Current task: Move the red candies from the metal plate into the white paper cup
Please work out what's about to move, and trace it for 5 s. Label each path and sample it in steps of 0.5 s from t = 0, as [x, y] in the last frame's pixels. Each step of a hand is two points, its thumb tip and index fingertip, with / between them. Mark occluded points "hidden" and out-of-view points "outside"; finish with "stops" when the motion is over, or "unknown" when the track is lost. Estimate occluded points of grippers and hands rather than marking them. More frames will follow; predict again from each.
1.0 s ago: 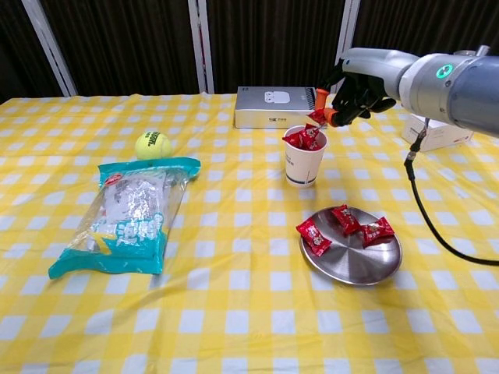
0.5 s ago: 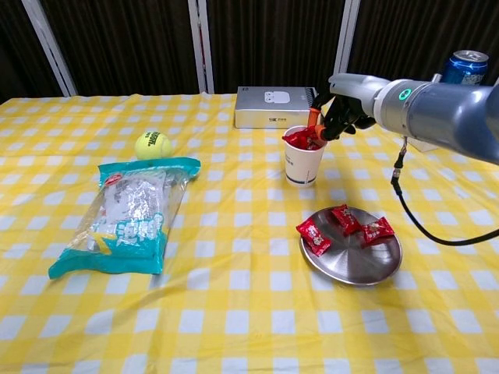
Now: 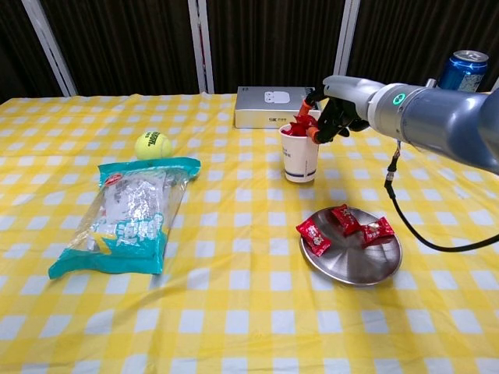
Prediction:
red wrapped candy: [306, 123] [315, 137] [319, 143] stops
red wrapped candy: [313, 237] [313, 237] [313, 237] [313, 237] [313, 237] [314, 238] [317, 246] [322, 249] [324, 250] stops
robot hand with orange fingertips: [309, 131]/[301, 116] [322, 123]/[312, 108] [380, 137]/[364, 110] [377, 187]/[360, 152] [332, 228]/[319, 198] [318, 238]/[310, 214] [319, 245]/[314, 225] [324, 245]/[319, 227] [331, 254]/[325, 235] [334, 263]/[328, 242] [329, 255]/[325, 242]

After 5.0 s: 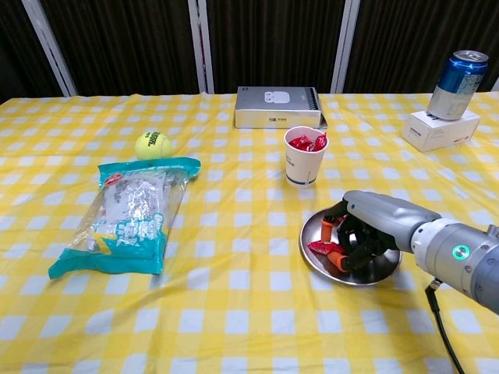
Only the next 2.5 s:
red wrapped candy: [327, 249] [331, 215] [341, 132] [325, 122] [309, 133] [310, 133]
robot hand with orange fingertips: [329, 255]/[325, 242] [335, 222]/[331, 209] [344, 137]/[340, 127] [328, 127]/[325, 115] [322, 136]/[316, 110] [342, 115]/[334, 83]

